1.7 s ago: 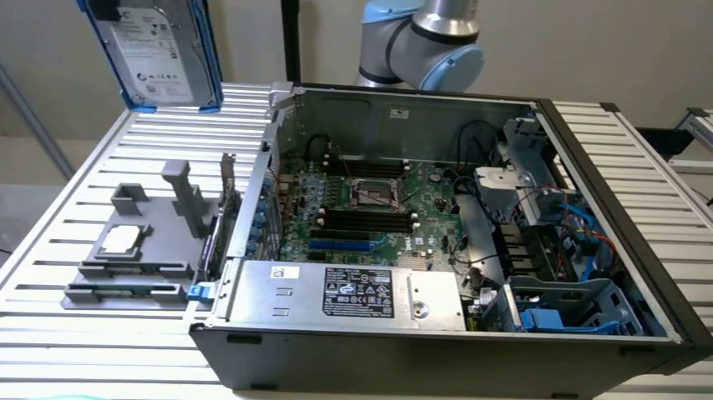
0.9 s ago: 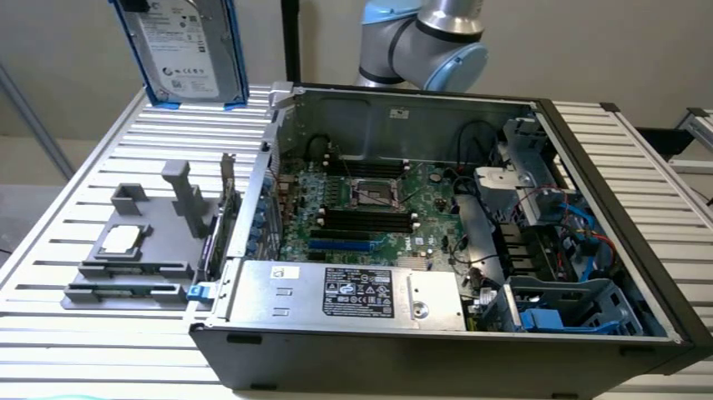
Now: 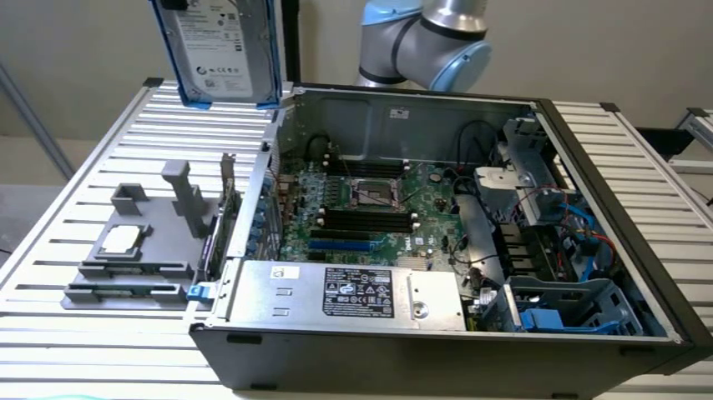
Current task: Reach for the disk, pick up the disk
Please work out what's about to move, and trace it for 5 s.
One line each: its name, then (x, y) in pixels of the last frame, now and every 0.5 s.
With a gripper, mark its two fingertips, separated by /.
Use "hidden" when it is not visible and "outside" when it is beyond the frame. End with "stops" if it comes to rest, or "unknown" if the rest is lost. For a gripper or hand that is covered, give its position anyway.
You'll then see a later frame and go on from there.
hard disk in blue caddy: (222, 36) (242, 41) (263, 46) (284, 51) (305, 57) (328, 63) (352, 69) (377, 75) (402, 82) (427, 88) (450, 94)
black robot gripper: (175, 6)/(179, 0) (197, 11)/(201, 5) (220, 16)/(223, 10) (243, 21)/(245, 14) (265, 27)/(267, 19) (289, 34)/(291, 26) (314, 42)/(315, 33) (340, 50)/(340, 40) (365, 58)/(365, 48) (391, 66)/(390, 56) (414, 73)/(413, 63)

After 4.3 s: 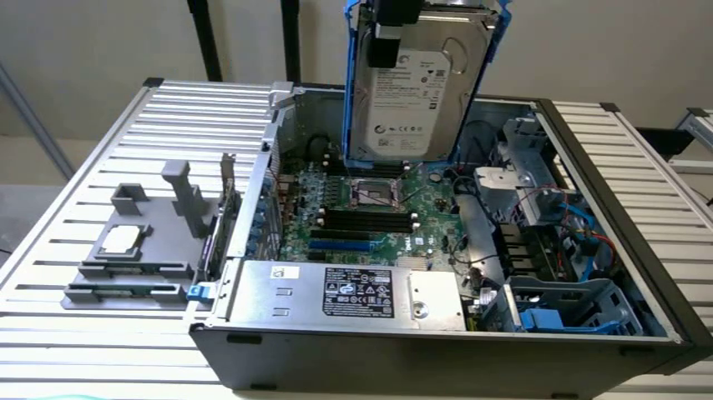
hard disk in blue caddy: (418, 86) (441, 92) (466, 99) (494, 107) (523, 118) (551, 129) (580, 140) (605, 150) (629, 159) (653, 169) (659, 173)
black robot gripper: (381, 63)/(381, 53) (405, 70)/(404, 60) (432, 79)/(430, 69) (461, 89)/(458, 78) (495, 100)/(491, 89) (529, 112)/(523, 101) (563, 123)/(556, 112) (593, 134)/(585, 122) (625, 145)/(615, 133) (658, 157)/(647, 144) (666, 163)/(655, 150)

